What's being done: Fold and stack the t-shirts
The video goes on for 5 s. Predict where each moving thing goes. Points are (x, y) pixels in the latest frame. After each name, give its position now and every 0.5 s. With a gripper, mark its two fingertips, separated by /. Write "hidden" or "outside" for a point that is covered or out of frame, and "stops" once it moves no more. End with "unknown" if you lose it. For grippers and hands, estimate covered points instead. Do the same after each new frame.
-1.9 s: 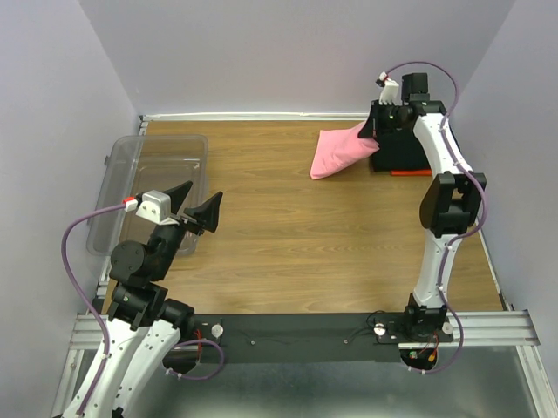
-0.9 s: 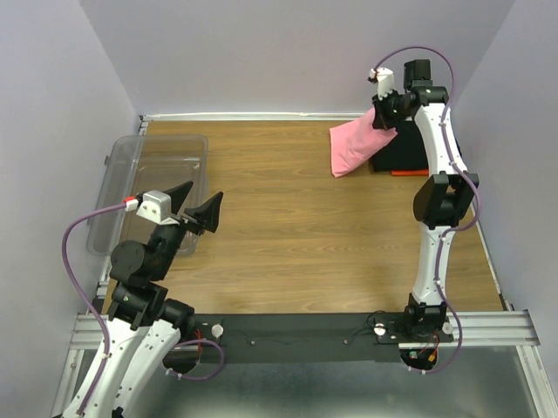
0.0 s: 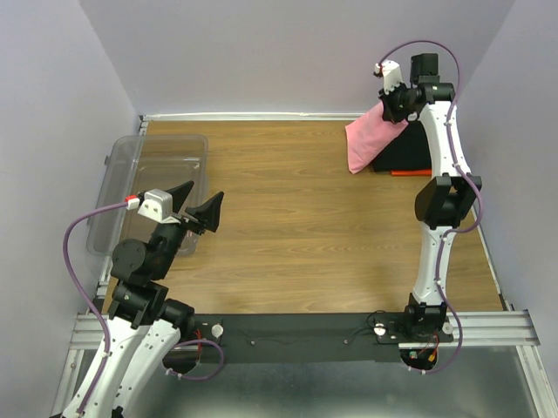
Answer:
pink t-shirt: (371, 137) (375, 131) (381, 127) (391, 136) (399, 134) (402, 139) (405, 145) stops
robot's left gripper: (194, 181)/(221, 190) (194, 181)/(222, 190) (194, 181)/(222, 190) (195, 181)/(222, 190) (196, 181)/(223, 191) (197, 181)/(224, 192) (197, 182)/(224, 192) (202, 181)/(229, 190) stops
robot's right gripper: (384, 118)/(384, 118) (387, 110)/(387, 110) (394, 107)/(394, 107) (410, 119)/(410, 119) (421, 119)/(422, 119) (422, 152)/(444, 144) (415, 135)/(429, 132) (430, 144)/(445, 145) (430, 149)/(444, 152) (437, 147)/(450, 151) (437, 153)/(448, 156)

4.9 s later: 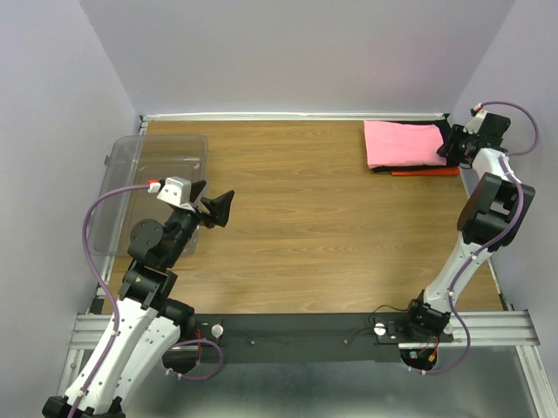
robot's left gripper: (206, 181)/(232, 189) (206, 181)/(232, 189) (206, 181)/(232, 189) (206, 181)/(232, 189) (206, 181)/(232, 189) (205, 181)/(231, 190) (203, 181)/(229, 189) (193, 182)/(221, 188) (172, 174)/(203, 173) (165, 174)/(198, 175) (166, 175)/(199, 175)
robot's right gripper: (438, 151)/(449, 155) (436, 156)/(444, 159) (441, 159)/(441, 159) (449, 160)/(449, 160) (447, 158)/(449, 159) (432, 150)/(442, 150) (389, 167)/(399, 162) (393, 165)/(410, 155) (416, 160)/(448, 157) (423, 165)/(454, 171) (425, 169)/(455, 177)

